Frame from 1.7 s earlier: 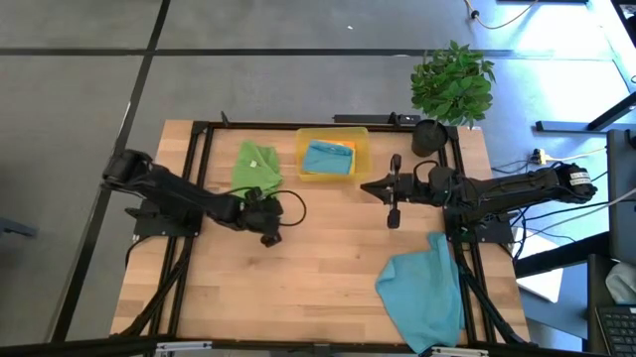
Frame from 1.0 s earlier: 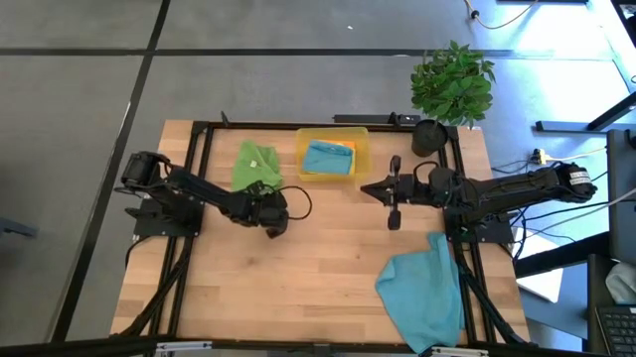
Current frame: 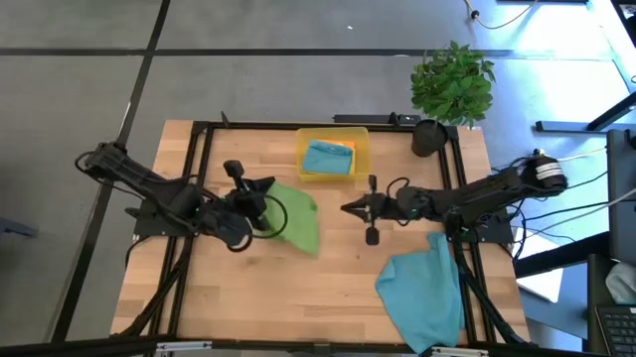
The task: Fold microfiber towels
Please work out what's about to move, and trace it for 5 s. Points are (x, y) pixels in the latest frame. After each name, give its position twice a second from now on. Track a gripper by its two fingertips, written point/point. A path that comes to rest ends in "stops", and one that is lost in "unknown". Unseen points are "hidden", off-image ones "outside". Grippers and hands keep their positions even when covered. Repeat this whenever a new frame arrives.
green microfiber towel: (291, 215) (288, 217) (286, 218) (284, 219) (284, 219) (291, 214) (303, 180) (312, 178) (323, 186) (356, 197) (351, 198)
robot's left gripper: (274, 178)/(274, 178) (275, 177)/(275, 177) (276, 178)/(276, 178) (276, 179)/(276, 179) (276, 179)/(276, 179) (276, 171)/(276, 171) (268, 138)/(268, 138) (263, 133)/(263, 133) (266, 153)/(268, 160) (275, 192)/(274, 203) (318, 212)/(318, 222)
robot's right gripper: (341, 208)/(341, 207) (307, 204)/(311, 192) (300, 214)/(302, 204) (300, 216)/(302, 206) (304, 213)/(304, 211) (316, 197)/(316, 197) (347, 165)/(347, 165) (359, 152)/(359, 152) (357, 160)/(357, 160) stops

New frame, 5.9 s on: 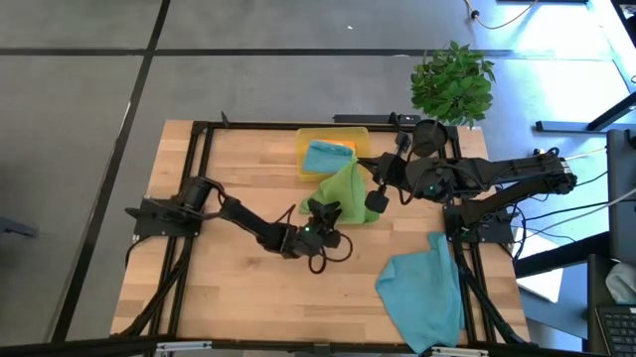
green microfiber towel: (342, 198) (341, 199) (339, 200) (341, 200) (341, 199) (341, 199) (341, 198) (339, 198) (334, 198) (318, 193) (306, 177)
robot's left gripper: (339, 204)/(340, 210) (338, 196)/(341, 202) (324, 205)/(328, 211) (337, 221)/(340, 230) (346, 218)/(350, 228) (346, 204)/(352, 213) (343, 201)/(349, 209) (340, 204)/(342, 206) (318, 202)/(319, 202) (275, 171)/(275, 171) (240, 138)/(240, 138)
robot's right gripper: (357, 160)/(357, 160) (358, 161)/(358, 161) (360, 163)/(360, 163) (360, 159)/(360, 159) (360, 158)/(360, 158) (360, 158)/(360, 158) (360, 158)/(360, 158) (360, 158)/(360, 158) (364, 161)/(364, 161) (360, 162)/(360, 162) (360, 146)/(360, 146)

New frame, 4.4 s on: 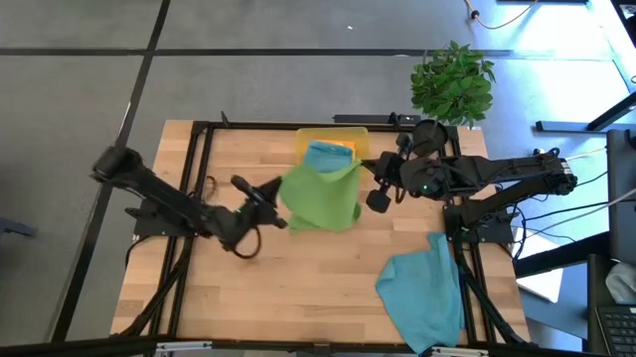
green microfiber towel: (321, 196) (308, 180) (298, 180) (295, 241) (299, 240) (302, 238) (302, 243) (300, 250) stops
robot's left gripper: (283, 178)/(283, 178) (245, 141)/(245, 141) (247, 161)/(247, 161) (239, 224)/(239, 224) (241, 207)/(241, 207) (260, 199)/(260, 199) (266, 195)/(266, 195) (263, 222)/(263, 222) (252, 245)/(252, 245) (254, 247)/(251, 252) (258, 244)/(255, 251)
robot's right gripper: (361, 163)/(361, 163) (359, 148)/(359, 148) (357, 168)/(357, 168) (351, 235)/(351, 235) (356, 213)/(356, 213) (361, 195)/(361, 195) (359, 193)/(359, 193) (348, 233)/(348, 233) (345, 272)/(345, 272) (341, 283)/(341, 277) (336, 266)/(337, 257)

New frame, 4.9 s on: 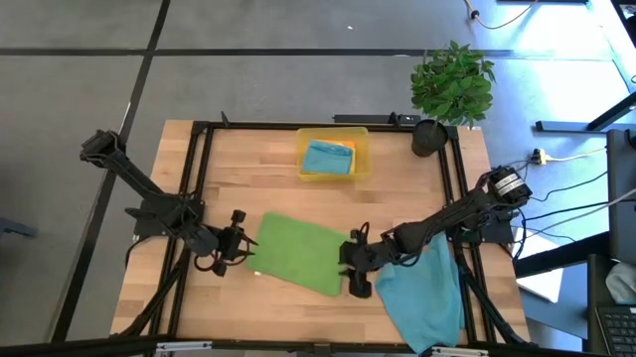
robot's left gripper: (258, 246)/(255, 253) (258, 243)/(256, 250) (257, 249)/(257, 251) (258, 247)/(258, 247) (265, 234)/(265, 234) (267, 212)/(267, 213) (277, 209)/(277, 211) (286, 262)/(286, 262) (297, 275)/(296, 275) stops
robot's right gripper: (338, 275)/(339, 266) (336, 243)/(337, 238) (338, 235)/(339, 230) (341, 235)/(341, 235) (344, 240)/(344, 240) (349, 258)/(349, 257) (334, 270)/(334, 269) (306, 222)/(306, 222) (304, 208)/(305, 208) (311, 204)/(311, 203) (305, 201)/(305, 200)

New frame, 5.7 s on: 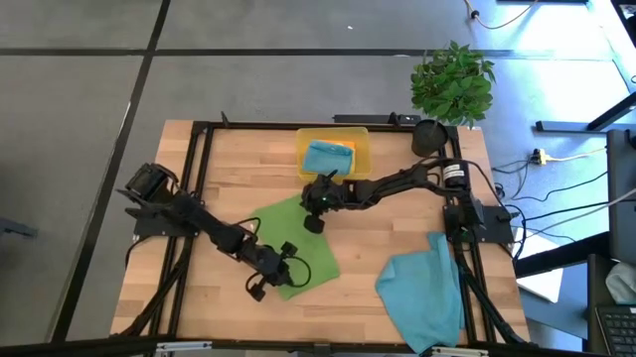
robot's left gripper: (292, 284)/(292, 284) (291, 286)/(290, 286) (290, 285)/(290, 285) (289, 285)/(289, 285) (278, 280)/(278, 280) (276, 271)/(273, 274) (273, 272)/(269, 277) (275, 277)/(272, 282) (277, 277)/(274, 282) (268, 303)/(265, 308) (263, 307)/(261, 313)
robot's right gripper: (301, 206)/(301, 205) (303, 198)/(303, 197) (301, 204)/(302, 203) (307, 206)/(307, 205) (316, 212)/(316, 211) (326, 216)/(326, 216) (330, 211)/(332, 208) (321, 232)/(323, 226) (311, 251)/(313, 245) (317, 295)/(318, 289) (323, 293)/(324, 287)

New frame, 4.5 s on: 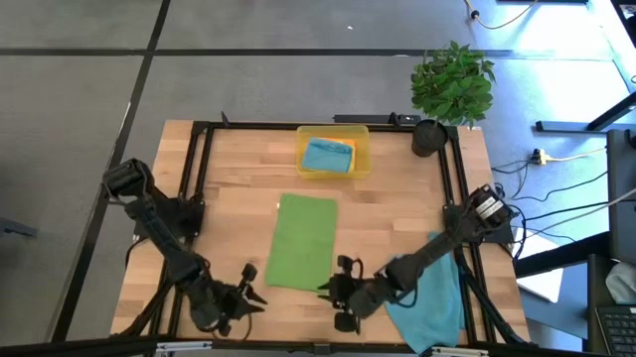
robot's left gripper: (268, 303)/(265, 308) (263, 307)/(261, 313) (261, 311)/(259, 316) (263, 309)/(260, 315) (263, 308)/(261, 314) (263, 308)/(262, 313) (263, 309)/(261, 314) (258, 292)/(256, 297) (265, 282)/(263, 290) (267, 277)/(264, 290) (268, 276)/(265, 290)
robot's right gripper: (317, 295)/(318, 289) (323, 293)/(324, 287) (326, 308)/(325, 293) (327, 295)/(324, 276) (326, 300)/(323, 283) (323, 291)/(320, 277) (320, 289)/(320, 286) (314, 279)/(314, 279) (309, 276)/(309, 276) (306, 269)/(306, 268) (305, 262)/(305, 262)

